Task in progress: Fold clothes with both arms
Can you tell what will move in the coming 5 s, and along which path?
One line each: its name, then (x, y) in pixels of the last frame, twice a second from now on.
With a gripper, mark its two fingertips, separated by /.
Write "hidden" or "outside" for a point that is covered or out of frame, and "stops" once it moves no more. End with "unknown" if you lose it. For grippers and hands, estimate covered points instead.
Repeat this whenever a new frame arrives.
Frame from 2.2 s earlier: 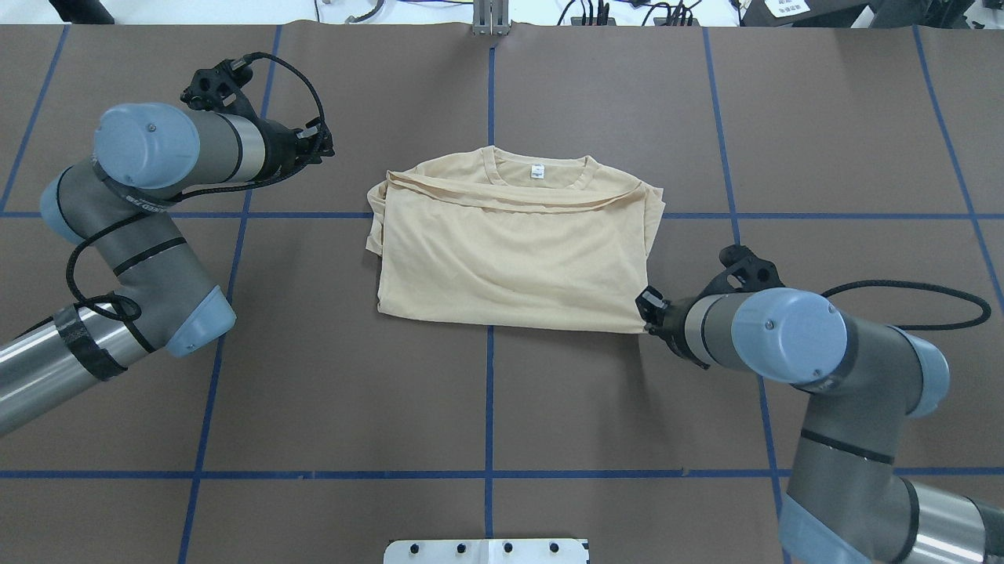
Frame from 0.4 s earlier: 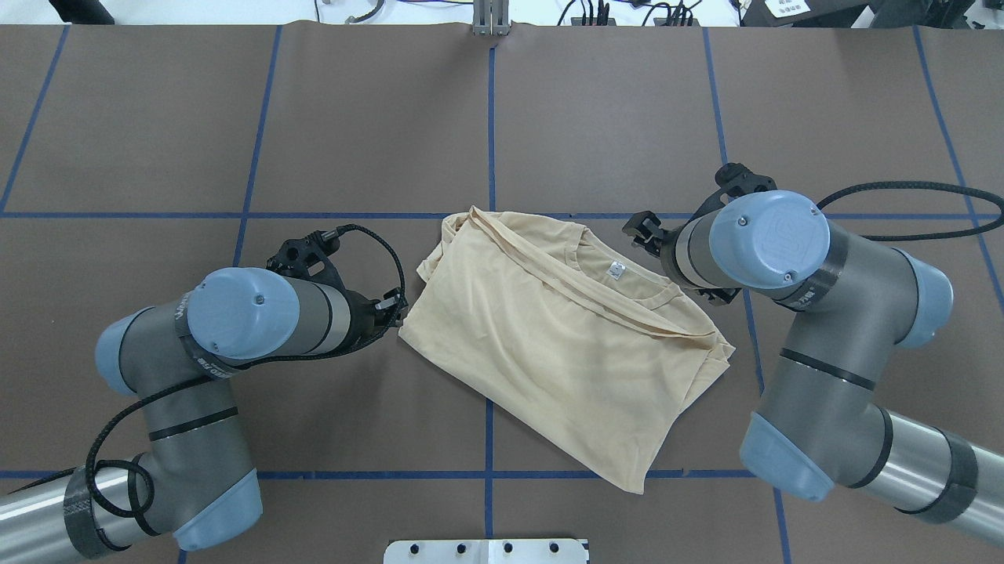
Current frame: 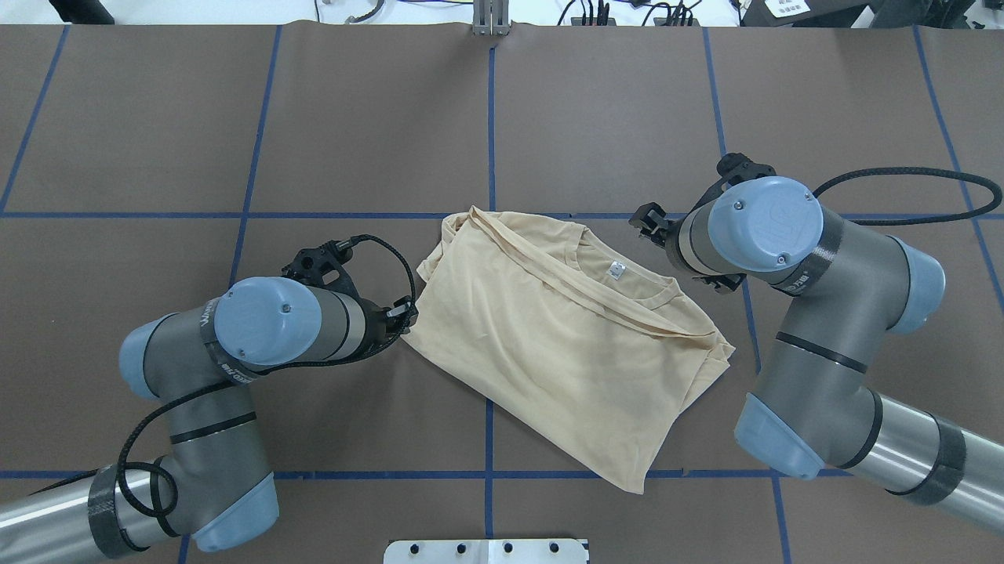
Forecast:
cream T-shirt: (569, 337) (569, 337) (569, 337) (569, 337) (569, 337) (566, 335) (557, 331) (488, 297) (453, 257) stops
robot's left gripper: (388, 336)/(406, 327) (395, 334)/(413, 325) (393, 335)/(412, 325) (394, 335)/(413, 325) (399, 336)/(412, 329) (407, 335)/(410, 334) (394, 295)/(395, 295) (358, 195)/(358, 195) (364, 130)/(366, 130) (350, 122)/(369, 117) (335, 139)/(353, 134)
robot's right gripper: (646, 235)/(695, 273) (647, 237)/(696, 274) (648, 239)/(697, 275) (648, 238)/(697, 274) (648, 238)/(697, 275) (649, 238)/(697, 275) (651, 236)/(700, 272) (648, 235)/(698, 271) (626, 237)/(676, 273) (568, 262)/(620, 297) (525, 316)/(574, 355)

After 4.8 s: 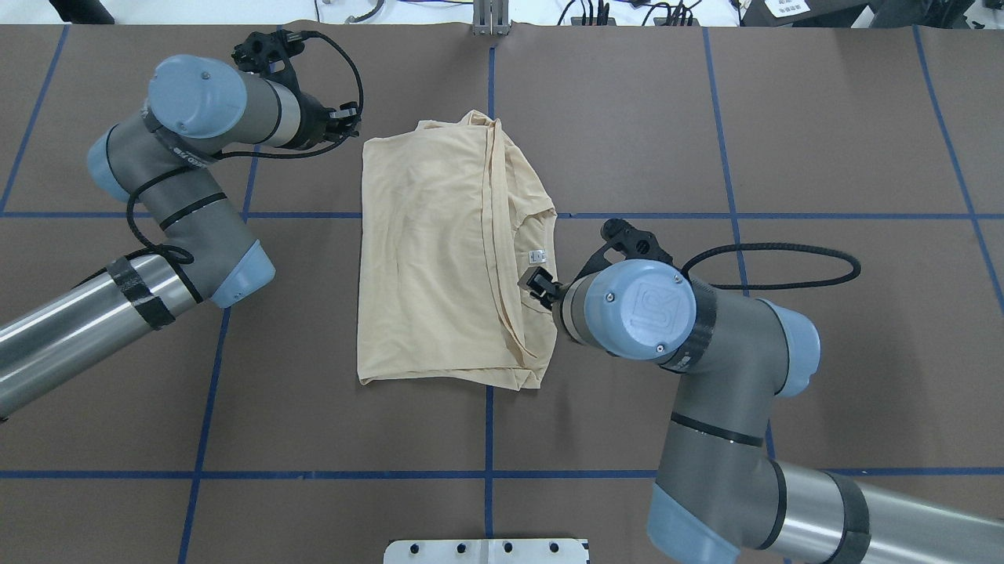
cream T-shirt: (453, 257) (453, 257) (453, 257) (453, 257) (453, 257) (454, 256) (455, 256) (456, 264) (460, 281) (466, 290) (466, 290)
robot's left gripper: (340, 136)/(357, 131) (335, 140)/(352, 135) (337, 140)/(355, 134) (340, 139)/(358, 133) (341, 138)/(358, 133) (341, 138)/(359, 133) (343, 134)/(362, 129) (345, 135)/(364, 128) (354, 247)/(374, 238) (372, 369)/(391, 354) (384, 420)/(403, 404)
robot's right gripper: (537, 295)/(588, 332) (520, 330)/(566, 371) (516, 340)/(553, 376) (507, 351)/(543, 385) (512, 356)/(542, 385) (528, 369)/(529, 370) (536, 371)/(537, 371) (538, 388)/(538, 388) (549, 421)/(550, 421) (559, 428)/(560, 428) (558, 429)/(558, 429)

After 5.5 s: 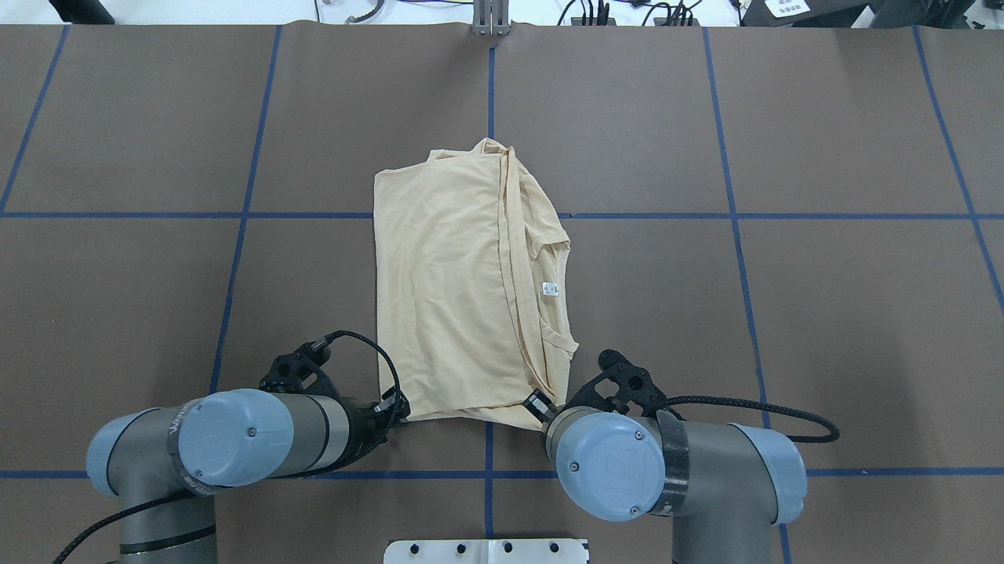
cream T-shirt: (466, 290) (466, 290) (466, 290) (466, 290) (468, 289) (470, 273) (469, 241) (461, 214) (453, 188) (449, 183) (444, 178)
robot's left gripper: (385, 433)/(404, 418) (385, 429)/(404, 414) (384, 424)/(402, 411) (393, 419)/(393, 418) (397, 418)/(397, 418) (387, 359)/(387, 359) (369, 238)/(370, 238) (361, 144)/(362, 144) (372, 121)/(372, 121) (367, 115)/(368, 115) (355, 114)/(356, 113)
robot's right gripper: (558, 426)/(559, 426) (558, 425)/(559, 426) (559, 425)/(559, 425) (558, 424)/(559, 424) (561, 409)/(561, 410) (570, 343)/(570, 343) (556, 231)/(556, 232) (543, 141)/(543, 142) (546, 131)/(546, 131) (539, 126)/(542, 129) (526, 114)/(547, 129)

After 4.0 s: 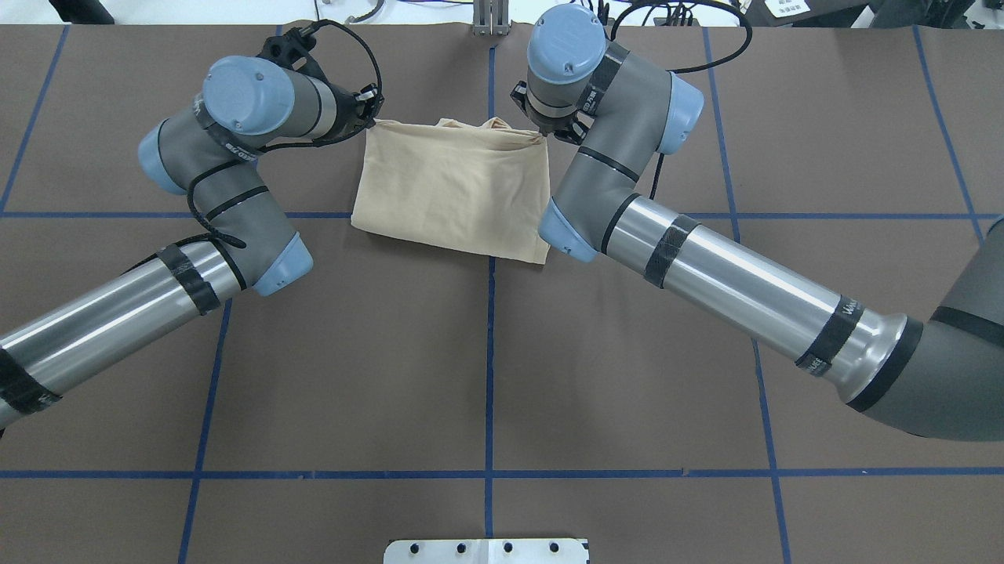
robot's left gripper: (371, 122)/(371, 121) (368, 115)/(368, 115) (355, 114)/(356, 113) (313, 91)/(336, 77) (226, 111)/(255, 109) (4, 107)/(58, 125) outside outside outside outside outside
robot's right gripper: (546, 131)/(546, 131) (540, 127)/(542, 129) (527, 115)/(547, 129) (551, 74)/(590, 106) (713, 86)/(767, 109) (938, 85)/outside outside outside outside stops

